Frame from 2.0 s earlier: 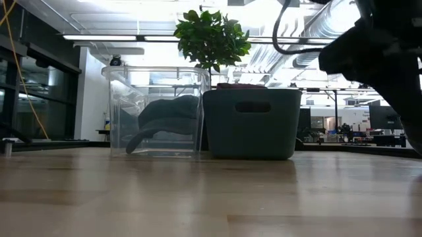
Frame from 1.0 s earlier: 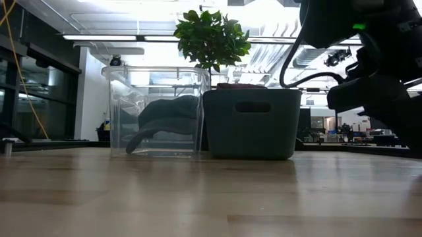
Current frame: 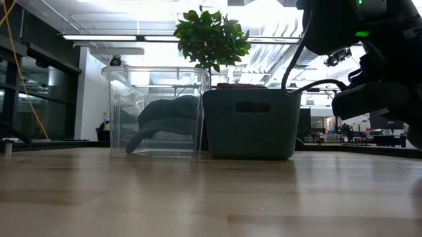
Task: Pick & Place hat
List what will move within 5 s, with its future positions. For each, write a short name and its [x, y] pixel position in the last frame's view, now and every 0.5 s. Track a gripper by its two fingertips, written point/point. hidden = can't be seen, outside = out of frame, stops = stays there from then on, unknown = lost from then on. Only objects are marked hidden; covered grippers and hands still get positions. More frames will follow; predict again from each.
dark gray baseball cap: [417, 135] [415, 122] [405, 98] [373, 82] [352, 59] hidden hidden hidden hidden hidden hidden
robot's right gripper: outside outside outside [353, 26]/[353, 26] outside outside outside outside outside outside outside

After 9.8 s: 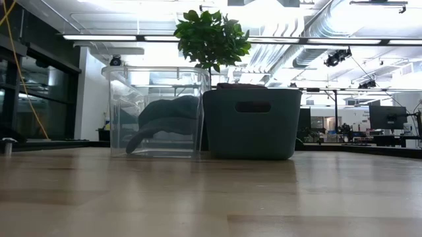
dark gray baseball cap: hidden hidden hidden hidden hidden hidden hidden hidden [229, 12] [206, 13] [179, 18]

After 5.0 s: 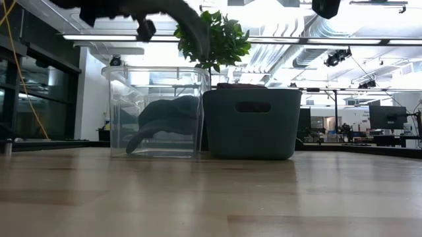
dark gray baseball cap: [179, 18] [167, 43] [167, 52] [168, 62] [168, 74] [165, 92] [164, 94] [164, 95] [164, 97] stops
robot's left gripper: outside [160, 28]/[160, 28] [168, 45]/[168, 45] [170, 57]/[170, 57] [170, 58]/[170, 57] [172, 68]/[170, 49] [170, 63]/[170, 45] [168, 68]/[169, 50] [163, 82]/[167, 69] [160, 76]/[164, 66] [133, 73]/[137, 66]
robot's right gripper: outside outside/[274, 0] outside/[272, 2] outside/[272, 2] outside/[272, 2] outside/[272, 2] outside/[272, 2] outside/[272, 2] outside/[272, 2] outside/[272, 2] outside/[274, 6]

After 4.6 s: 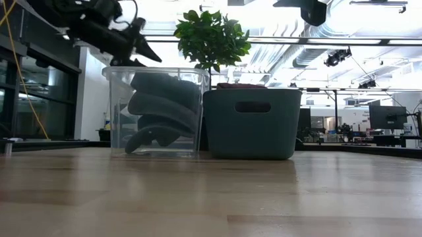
dark gray baseball cap: [164, 99] [164, 100] [164, 100] [164, 101] [165, 101] [166, 101] [165, 104] [164, 112] stops
robot's left gripper: [157, 73]/[162, 62] [132, 71]/[133, 68] [130, 73]/[130, 73] [137, 86]/[137, 86] [145, 94]/[145, 94] [147, 75]/[147, 75] [167, 56]/[167, 56] [164, 95]/[164, 95] [165, 101]/[165, 101] [180, 68]/[180, 68] [168, 17]/[168, 17]
robot's right gripper: outside/[273, 3] outside/[274, 7] outside/[274, 8] outside/[274, 9] outside/[274, 8] outside/[274, 8] outside/[274, 8] outside/[274, 8] outside/[274, 8] outside/[274, 8] outside/[285, 3]

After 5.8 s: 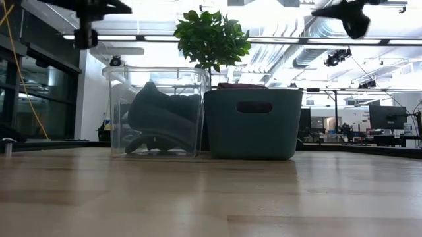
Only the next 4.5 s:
robot's left gripper: [133, 9]/[133, 9] [109, 15]/[109, 15] [108, 22]/[108, 22] [108, 28]/[108, 28] [110, 43]/[110, 43] [112, 59]/[112, 59] stops
robot's right gripper: outside/[312, 11] [326, 10]/[325, 29] [322, 29]/[321, 46] [318, 35]/[317, 53] [317, 41]/[316, 54] [316, 61]/[317, 69] [324, 88]/[321, 93] [329, 86]/[323, 92] stops

